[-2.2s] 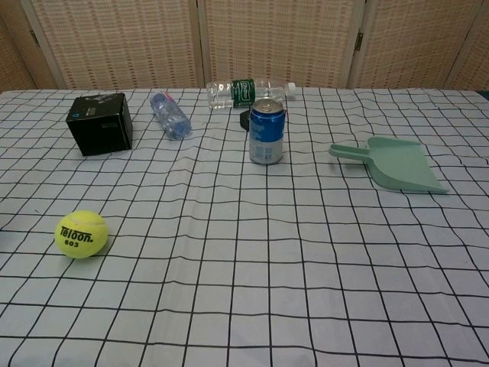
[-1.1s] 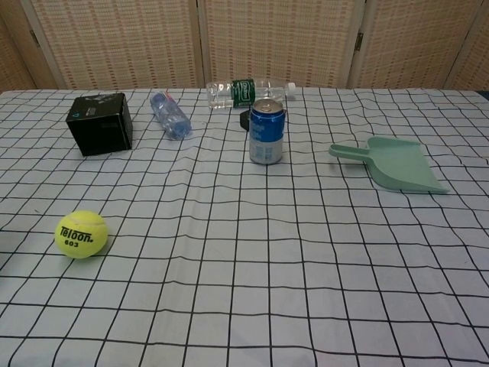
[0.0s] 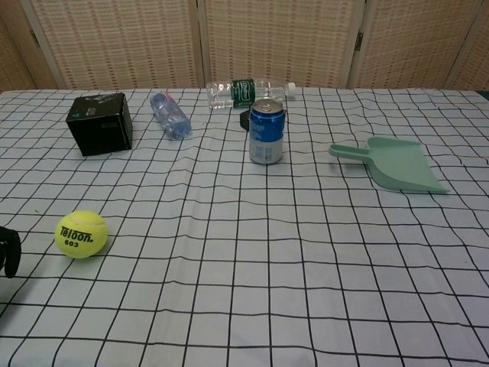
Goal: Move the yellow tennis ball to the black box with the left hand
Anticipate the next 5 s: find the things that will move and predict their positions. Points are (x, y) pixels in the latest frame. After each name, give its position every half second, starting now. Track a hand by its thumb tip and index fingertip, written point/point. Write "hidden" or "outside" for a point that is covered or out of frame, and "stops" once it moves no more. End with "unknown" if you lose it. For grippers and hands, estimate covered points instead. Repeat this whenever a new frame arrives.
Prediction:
yellow tennis ball: (81, 234) (81, 234) (84, 230) (93, 219) (101, 208) (101, 202) (104, 189) (112, 176) (121, 168) (128, 160) hidden
left robot hand: (0, 289)/(10, 275) (19, 298)/(45, 285) (50, 293)/(74, 280) (69, 281)/(91, 269) (84, 262)/(104, 253) (94, 251)/(113, 244) (102, 236)/(120, 231) (104, 220)/(121, 217) (114, 209)/(129, 205) (120, 198)/(133, 195) (130, 189)/(142, 186)

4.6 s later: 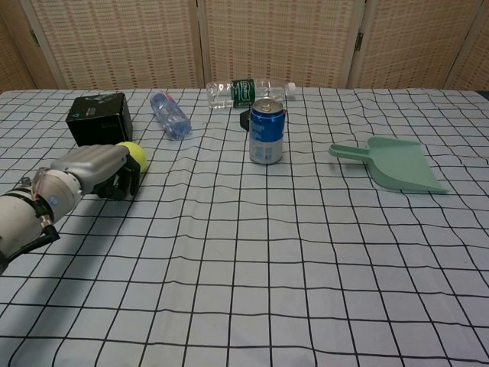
yellow tennis ball: (129, 158) hidden hidden (129, 144) (131, 143) (133, 140) (132, 137) (128, 135) (122, 131) (114, 126) (112, 124)
left robot hand: (121, 196)/(134, 193) (132, 187)/(144, 184) (137, 175)/(148, 171) (136, 169)/(149, 163) (136, 168)/(150, 154) (136, 164)/(151, 143) (136, 159)/(150, 134) (134, 157)/(146, 133) (129, 156)/(139, 130) (128, 155)/(137, 126) (117, 154)/(129, 125)

